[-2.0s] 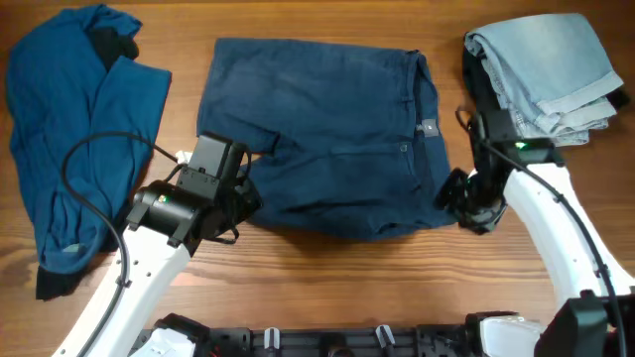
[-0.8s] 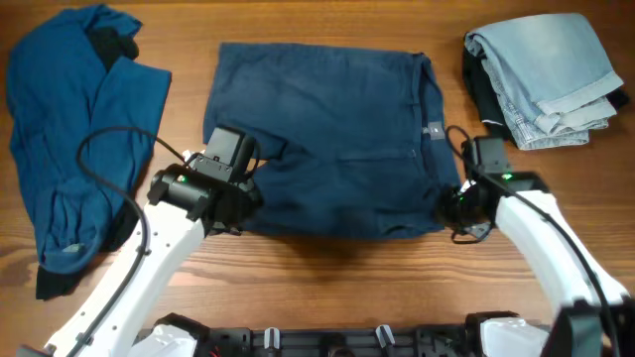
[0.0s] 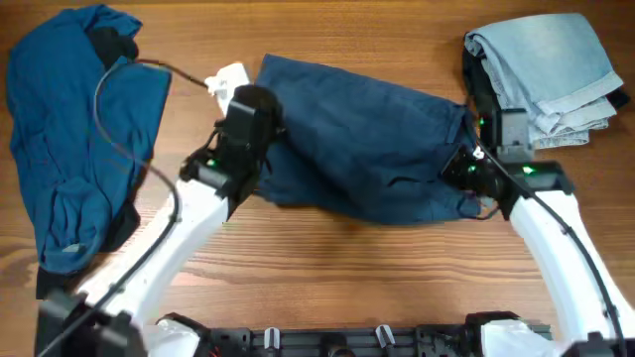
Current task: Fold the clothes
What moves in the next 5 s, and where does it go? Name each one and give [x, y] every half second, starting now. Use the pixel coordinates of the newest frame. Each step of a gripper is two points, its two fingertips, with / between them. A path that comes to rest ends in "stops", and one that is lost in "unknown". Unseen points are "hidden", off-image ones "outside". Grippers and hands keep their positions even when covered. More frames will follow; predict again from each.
navy blue shorts: [362, 142] [370, 125] [373, 122] [373, 122] [370, 122] [323, 124] stops
robot's left gripper: [258, 106]/[258, 106] [252, 58]/[252, 58] [238, 73]/[279, 60] [268, 97]/[307, 98] [282, 135]/[282, 135] [233, 133]/[233, 133] [233, 132]/[233, 132] [232, 136]/[232, 136] [215, 112]/[233, 107] [231, 122]/[231, 122] [233, 124]/[233, 124]
robot's right gripper: [452, 173]/[452, 173] [471, 127]/[471, 127] [454, 101]/[484, 125] [417, 113]/[454, 124] [415, 122]/[441, 129] [383, 117]/[383, 117] [369, 106]/[369, 106] [378, 71]/[403, 73] [403, 114]/[438, 118] [422, 133]/[448, 140] [422, 136]/[451, 145]

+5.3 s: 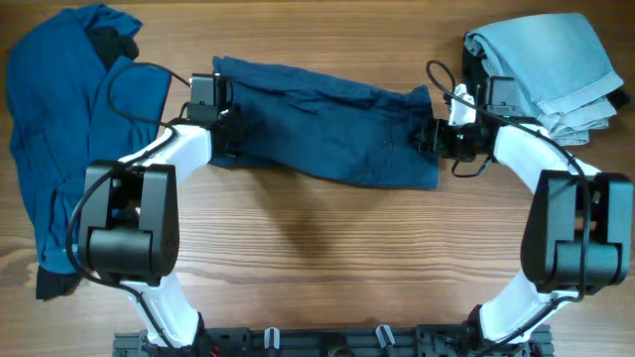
navy blue shorts: [323, 124] [322, 125] [320, 126] [333, 125] [358, 127] [354, 128] [327, 120] [354, 126] [361, 133] [339, 132] [321, 133]
robot's left gripper: [233, 124]/[233, 124] [233, 124]/[233, 124] [244, 126]/[244, 126] [268, 132]/[268, 132] [291, 126]/[294, 126] [274, 124]/[276, 124] [275, 135]/[275, 135] [273, 133]/[286, 131] [282, 125]/[282, 125] [292, 138]/[292, 138] [291, 139]/[291, 139]
robot's right gripper: [409, 140]/[437, 146] [422, 150]/[423, 150] [385, 138]/[385, 138] [373, 108]/[373, 108] [460, 116]/[460, 116] [414, 119]/[415, 119] [346, 98]/[347, 98] [455, 120]/[456, 120] [411, 115]/[412, 114] [374, 107]/[375, 107] [287, 108]/[322, 99]

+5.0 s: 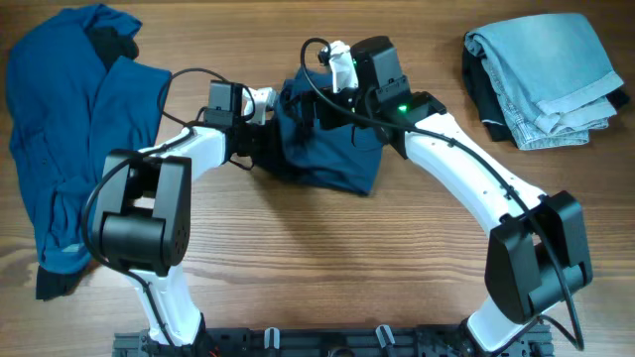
navy blue shorts: [321, 133] [321, 133] [321, 133] [321, 133] [321, 133] [321, 133] [321, 133] [324, 120] [325, 89] [325, 84] [327, 84]
robot's left gripper: [291, 139]/[291, 139] [216, 108]/[216, 108] [178, 89]/[178, 89] [213, 94]/[214, 94] [272, 127]/[277, 127] [264, 140]/[294, 138] [202, 79]/[251, 74] [149, 89]/[199, 73] [149, 89]/[199, 72] [152, 92]/[200, 75] [153, 95]/[201, 78]
robot's right gripper: [287, 108]/[322, 99] [299, 107]/[336, 99] [251, 171]/[251, 171] [301, 69]/[332, 71] [355, 95]/[395, 111] [358, 108]/[396, 119] [347, 144]/[349, 144] [344, 181]/[344, 181] [373, 65]/[391, 56] [314, 111]/[329, 109] [354, 140]/[369, 139]

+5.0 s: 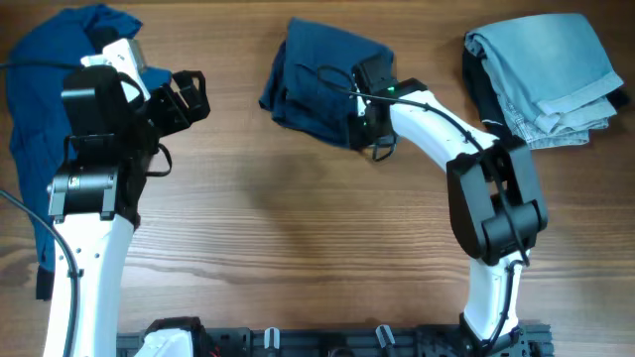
navy blue shorts: [327, 84] [331, 82] [335, 79] [339, 76] stops
robot's right gripper: [354, 140]/[369, 139] [397, 107]/[427, 112] [340, 115]/[367, 144] [354, 105]/[363, 117] [346, 106]/[369, 137] [332, 128]/[359, 158] [330, 119]/[359, 146] [337, 95]/[365, 122] [361, 83]/[389, 114] [357, 100]/[385, 130] [348, 96]/[360, 115]

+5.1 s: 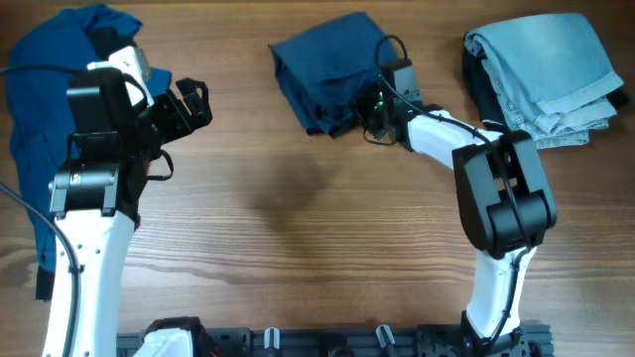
navy blue shorts: [335, 72] [391, 48] [471, 24] [546, 13] [557, 54] [558, 66] [556, 68] [555, 69] stops
robot's left gripper: [157, 106]/[204, 88] [157, 106]/[204, 88] [156, 106]/[204, 88] [157, 106]/[204, 88] [162, 107]/[208, 87] [162, 104]/[207, 84] [161, 100]/[207, 81] [167, 105]/[211, 86] [167, 105]/[211, 86] [167, 105]/[211, 85] [144, 86]/[198, 76]
robot's right gripper: [351, 105]/[352, 106] [392, 44]/[392, 44] outside outside [575, 47]/[572, 62] [590, 70]/[575, 101] [593, 21]/[594, 21] [559, 56]/[559, 56] [585, 21]/[585, 21] [513, 58]/[514, 58] outside

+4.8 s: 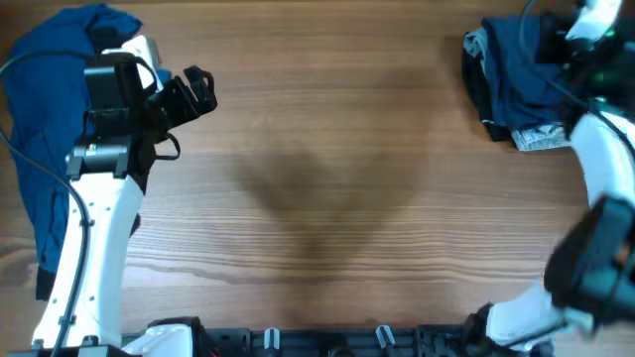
robot's left gripper: [165, 96]/[210, 78] [127, 108]/[190, 104] [128, 112]/[190, 109] [128, 112]/[191, 108] [128, 112]/[191, 108] [128, 112]/[191, 108] [128, 112]/[191, 108] [135, 123]/[195, 119] [164, 164]/[220, 173] [169, 176]/[223, 186] [185, 186]/[234, 195]
robot's right gripper: [547, 9]/[562, 9] [568, 21]/outside [533, 41]/[591, 45] [461, 61]/[519, 49] [449, 143]/[512, 127] [437, 187]/[489, 177] stops

